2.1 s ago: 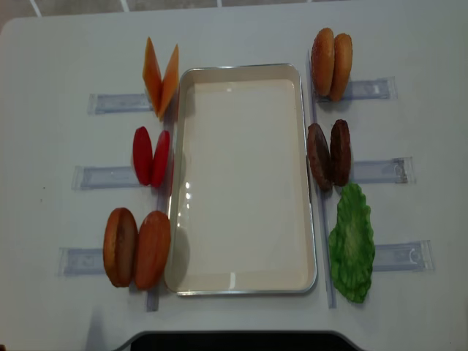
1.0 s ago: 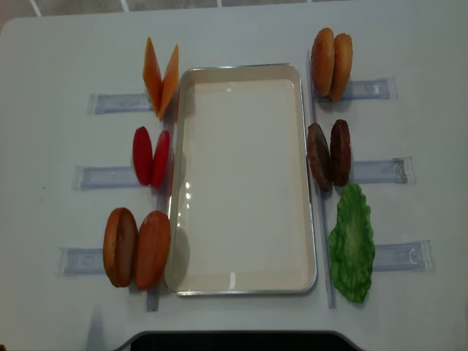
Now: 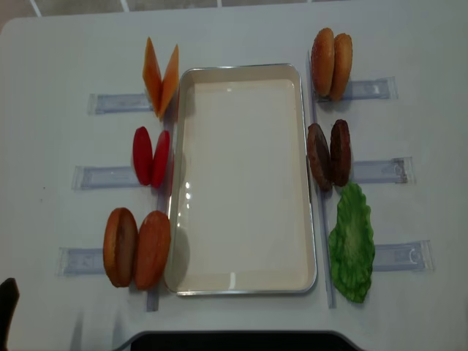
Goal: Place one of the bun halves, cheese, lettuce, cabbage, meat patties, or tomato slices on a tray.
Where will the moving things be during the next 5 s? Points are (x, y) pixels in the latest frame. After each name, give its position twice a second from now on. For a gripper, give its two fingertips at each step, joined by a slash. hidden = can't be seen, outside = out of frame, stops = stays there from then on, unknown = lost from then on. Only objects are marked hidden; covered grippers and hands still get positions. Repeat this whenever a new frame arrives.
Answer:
toasted bun half: (152, 250) (152, 250) (152, 250) (152, 250) (152, 250) (152, 250) (152, 250) (152, 250) (152, 250) (150, 249) (147, 242)
black robot gripper: (0, 287)/(13, 279) (4, 266)/(30, 256) (7, 246)/(46, 233) (21, 228)/(70, 214) (76, 220)/(124, 211) (120, 222)/(166, 217) (141, 237)/(184, 236) (142, 245)/(183, 247) (137, 251)/(174, 256) (134, 257)/(165, 261) (138, 244)/(158, 248)

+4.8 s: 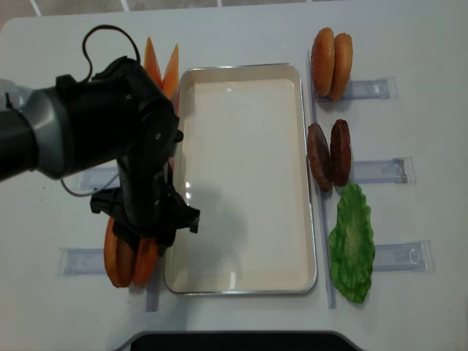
toasted bun half: (148, 249) (147, 235) (175, 179) (212, 151) (232, 152) (254, 161) (249, 173) (241, 182) (232, 186) (230, 190) (230, 192)
black robot gripper: (136, 253)/(160, 257) (140, 234)/(155, 238) (162, 179)/(178, 184) (198, 155)/(213, 157) (219, 157)/(233, 159) (240, 164)/(255, 165) (234, 175)/(250, 177) (222, 187)/(246, 190) (198, 190)/(240, 194) (178, 158)/(225, 163) (148, 131)/(198, 135)

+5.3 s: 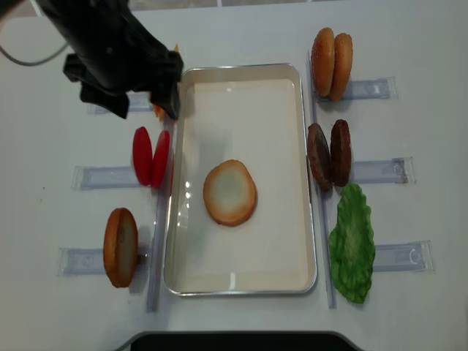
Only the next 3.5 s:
black robot gripper: (124, 118)/(175, 120) (13, 99)/(65, 91) (2, 227)/(46, 220) (1, 271)/(29, 263) (0, 283)/(14, 275) stops

